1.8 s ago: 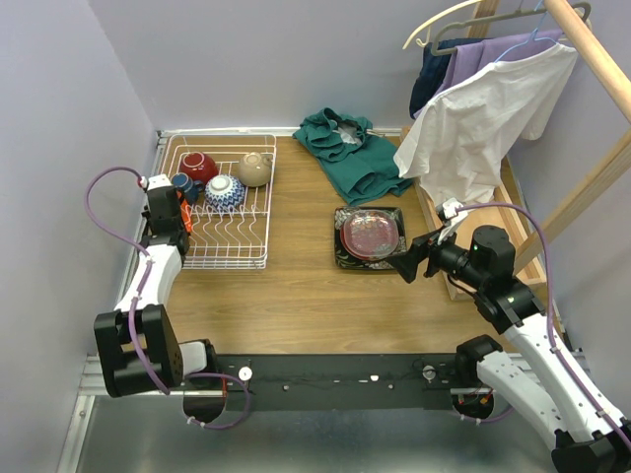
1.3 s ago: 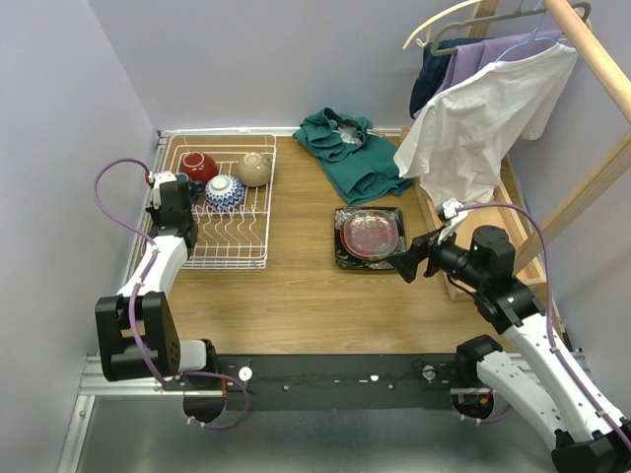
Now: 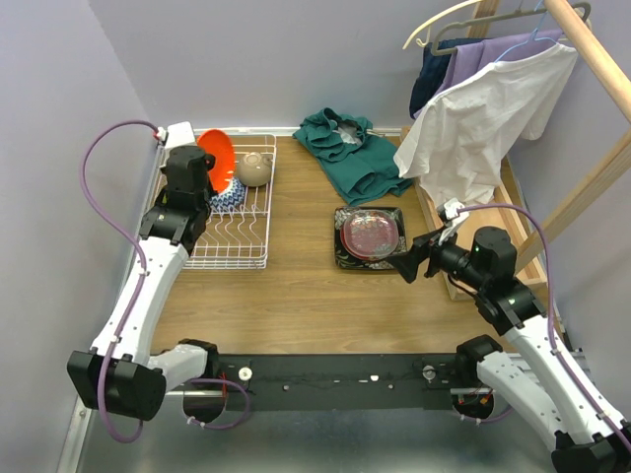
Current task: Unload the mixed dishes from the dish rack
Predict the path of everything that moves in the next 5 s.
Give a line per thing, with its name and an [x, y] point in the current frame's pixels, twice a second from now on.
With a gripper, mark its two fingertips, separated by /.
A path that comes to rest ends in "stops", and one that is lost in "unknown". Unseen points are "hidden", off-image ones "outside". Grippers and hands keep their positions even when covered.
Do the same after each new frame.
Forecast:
orange plate: [215, 161] [334, 192] [374, 212] [377, 225] [371, 231] stops
robot's left gripper: [196, 179]/[196, 179] [312, 199]/[312, 199] [354, 217]/[354, 217] [356, 231]/[356, 231] [347, 236]/[357, 236] [324, 226]/[351, 226] [223, 180]/[257, 179] [138, 191]/[171, 192] [143, 203]/[164, 204] [152, 204]/[161, 204] [156, 207]/[157, 207]

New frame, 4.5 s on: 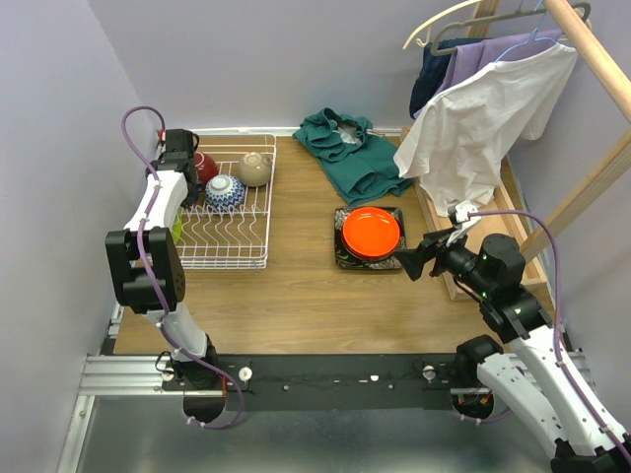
lime green plate: [167, 218] [166, 218] [206, 205] [250, 191] [294, 177] [362, 204] [371, 223] [371, 229] stops
robot's left gripper: [153, 204]/[160, 204] [155, 207]/[156, 207] [156, 196]/[156, 196] [185, 165]/[185, 165] [266, 175]/[266, 175] [341, 202]/[341, 202] [351, 220]/[353, 220] [345, 223]/[365, 223] [341, 220]/[370, 225] [315, 198]/[347, 204] [228, 188]/[262, 192]

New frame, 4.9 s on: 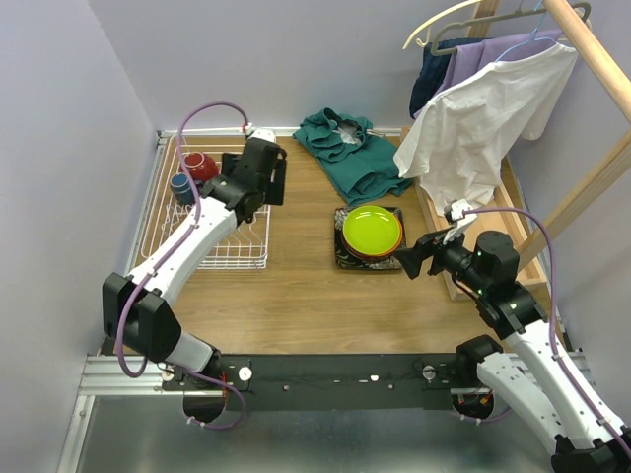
robot's left gripper: [237, 188]/[271, 192] [206, 192]/[241, 190] [209, 179]/[241, 182] [214, 175]/[243, 182] [216, 179]/[244, 188] [215, 186]/[241, 198] [215, 186]/[241, 199] [217, 186]/[242, 199] [214, 188]/[239, 202] [215, 190]/[236, 201] [217, 186]/[237, 195]
robot's right gripper: [395, 250]/[423, 235] [394, 253]/[420, 237] [389, 248]/[416, 237] [392, 241]/[421, 234] [386, 237]/[415, 230] [380, 235]/[408, 228] [381, 234]/[409, 226] [383, 239]/[411, 229] stops

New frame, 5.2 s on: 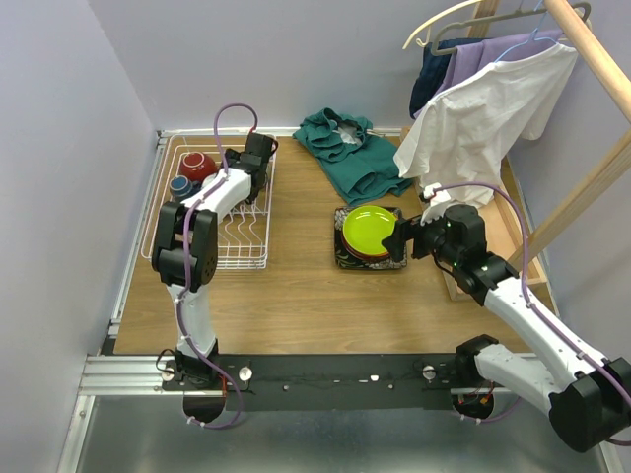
blue patterned bowl with red interior: [219, 190] [219, 178] [224, 170] [263, 184] [306, 199] [342, 209] [346, 211] [363, 238] [368, 272] [370, 277] [372, 282]
robot's left gripper: [217, 184]/[237, 192] [209, 169]/[232, 175] [215, 162]/[241, 160] [254, 180]/[276, 174] [297, 198]/[313, 193] [328, 205]/[340, 201] [328, 206]/[340, 201] [288, 199]/[317, 199] [237, 187]/[271, 186] [227, 189]/[260, 185] [225, 191]/[257, 183]
robot's right gripper: [383, 241]/[411, 229] [376, 240]/[402, 227] [365, 233]/[388, 221] [354, 220]/[375, 212] [347, 208]/[365, 208] [344, 203]/[357, 206] [352, 211]/[352, 211] [374, 238]/[374, 238] [387, 274]/[387, 274] [391, 276]/[391, 276] [386, 282]/[393, 282]

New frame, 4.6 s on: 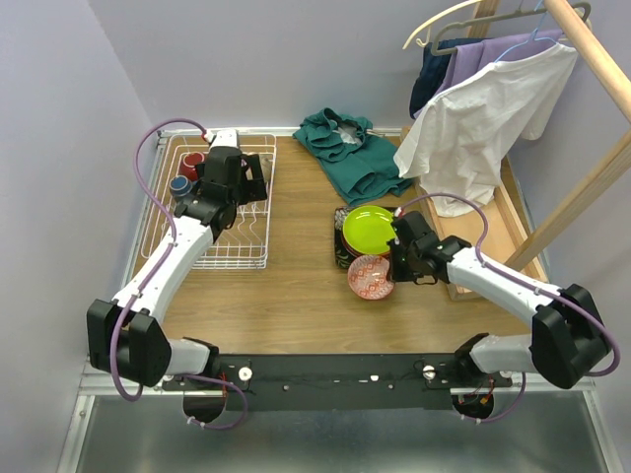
beige bowl: [253, 169] [253, 169] [253, 169] [253, 169] [253, 169] [253, 169] [253, 169] [254, 169] [253, 170] [247, 173] [238, 175]
robot's left gripper: [226, 189]/[259, 185] [226, 191]/[257, 182] [226, 183]/[254, 170] [228, 186]/[248, 166] [236, 182]/[245, 157] [235, 184]/[242, 159] [245, 185]/[252, 160] [245, 182]/[250, 160] [243, 181]/[249, 161] [233, 181]/[242, 162] [217, 175]/[235, 160]
robot's right gripper: [389, 277]/[390, 277] [385, 281]/[395, 281] [386, 260]/[414, 260] [385, 254]/[415, 255] [387, 253]/[417, 254] [387, 254]/[418, 255] [387, 254]/[418, 254] [387, 255]/[418, 254] [387, 255]/[418, 254] [385, 256]/[415, 253] [380, 253]/[410, 250]

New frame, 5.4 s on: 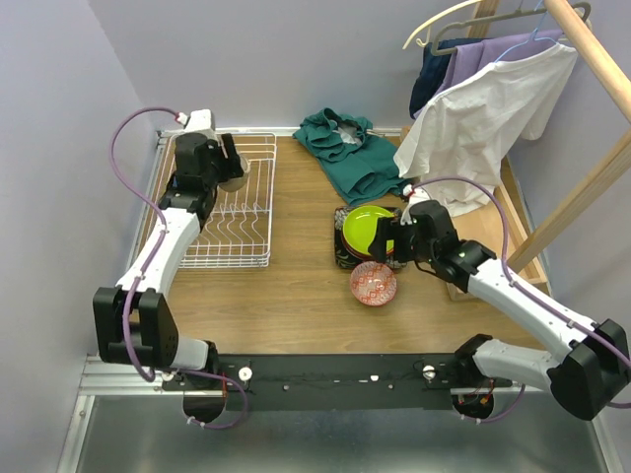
beige bowl: [232, 172] hidden hidden [309, 253] [320, 259] [325, 263] [327, 265] [328, 261] hidden hidden hidden
robot's left gripper: [213, 160]/[238, 157] [259, 176]/[281, 193] [285, 215]/[300, 239] [305, 239]/[313, 265] [318, 247]/[324, 274] [322, 250]/[326, 276] [325, 252]/[329, 278] [318, 250]/[326, 281] [269, 224]/[299, 249] [191, 216]/[228, 209] [186, 227]/[221, 216]
robot's right gripper: [370, 248]/[398, 244] [355, 236]/[382, 230] [342, 213]/[369, 206] [326, 219]/[347, 206] [325, 250]/[326, 231] [332, 266]/[326, 250] [328, 268]/[326, 264] [325, 269]/[325, 269] [316, 241]/[316, 241] [299, 227]/[299, 227] [303, 240]/[303, 239]

